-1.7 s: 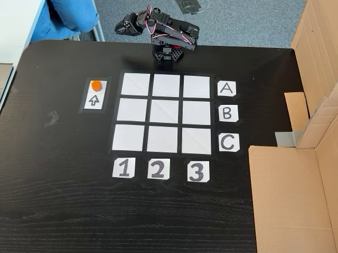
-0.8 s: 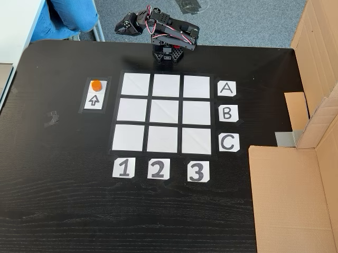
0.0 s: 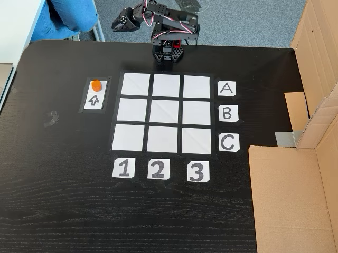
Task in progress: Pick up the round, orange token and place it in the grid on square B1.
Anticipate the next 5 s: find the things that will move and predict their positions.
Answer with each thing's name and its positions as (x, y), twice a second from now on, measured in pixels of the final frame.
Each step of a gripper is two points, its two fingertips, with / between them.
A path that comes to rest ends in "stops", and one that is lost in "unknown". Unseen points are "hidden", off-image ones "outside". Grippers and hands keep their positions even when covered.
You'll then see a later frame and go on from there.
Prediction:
gripper: (112, 31)/(112, 30) (108, 30)/(109, 30) (105, 33)/(103, 23) (97, 37)/(91, 19) (95, 52)/(86, 35) (93, 63)/(81, 47) (101, 73)/(84, 58) (106, 78)/(90, 63) (102, 81)/(86, 65) (101, 81)/(85, 66) (104, 84)/(101, 80)

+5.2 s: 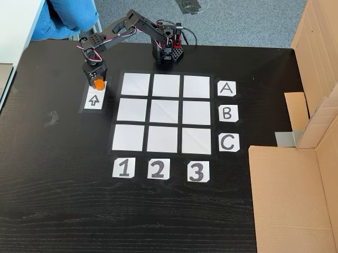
round orange token: (99, 84) (94, 70) (99, 66) (120, 80) (128, 90) (128, 97) (128, 102) stops
gripper: (104, 83)/(101, 80) (96, 67)/(93, 63) (102, 67)/(97, 64) (125, 82)/(119, 80) (133, 90)/(127, 88) (133, 96)/(127, 95) (132, 101)/(126, 99) (134, 98)/(114, 92) (119, 77)/(98, 66) (96, 25)/(93, 9) (114, 24)/(114, 24)

